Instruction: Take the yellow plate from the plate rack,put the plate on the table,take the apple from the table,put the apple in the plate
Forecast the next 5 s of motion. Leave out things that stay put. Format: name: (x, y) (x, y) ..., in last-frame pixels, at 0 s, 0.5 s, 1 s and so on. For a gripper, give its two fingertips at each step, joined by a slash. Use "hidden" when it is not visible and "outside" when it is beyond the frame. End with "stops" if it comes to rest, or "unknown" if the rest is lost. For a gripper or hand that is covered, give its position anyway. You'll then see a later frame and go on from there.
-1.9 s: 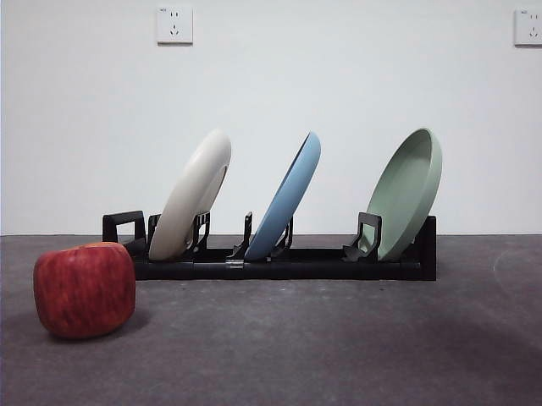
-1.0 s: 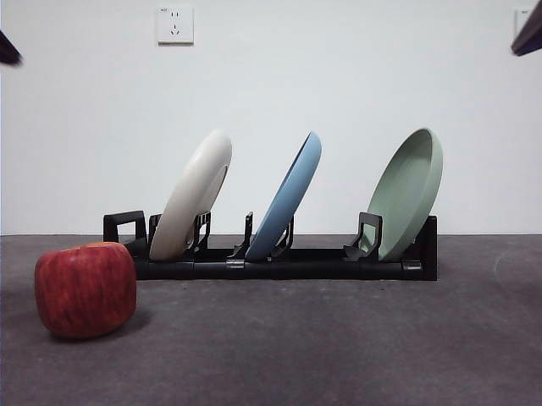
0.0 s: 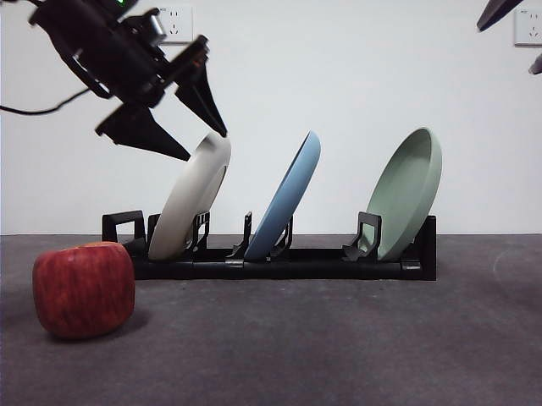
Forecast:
pale cream plate: (191, 195) (190, 195) (161, 68) (183, 56) (291, 214) (335, 294) (338, 324) (337, 331) stops
left gripper: (190, 158)/(226, 135) (214, 149)/(221, 151) outside outside (395, 236)/(406, 244) (404, 294)/(415, 305) (368, 238)/(412, 251) (301, 113)/(349, 108) outside outside outside
right gripper: (479, 30)/(530, 71) (479, 30)/(530, 71) (476, 25)/(527, 67) outside outside outside outside outside outside outside (36, 308)/(135, 275)

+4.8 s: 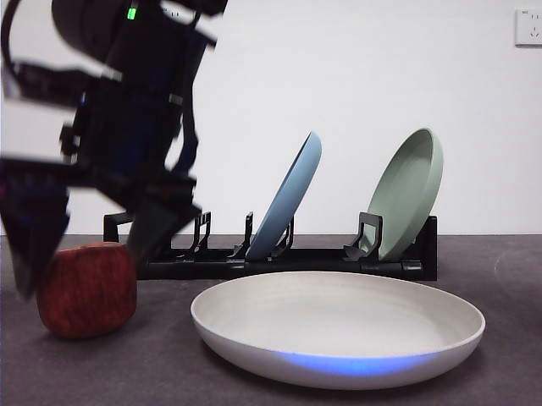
red apple: (85, 290) (99, 277) (245, 162) (400, 41) (330, 235) (326, 272) (328, 292) stops
right gripper: (25, 297)/(133, 266) (55, 328)/(139, 290) (202, 210)/(275, 194) (356, 82)/(420, 90) (284, 280)/(370, 258) (276, 319)/(370, 296) (275, 321)/(373, 302) (298, 163)/(380, 169) (432, 51)/(455, 56) (523, 40)/(528, 45) outside

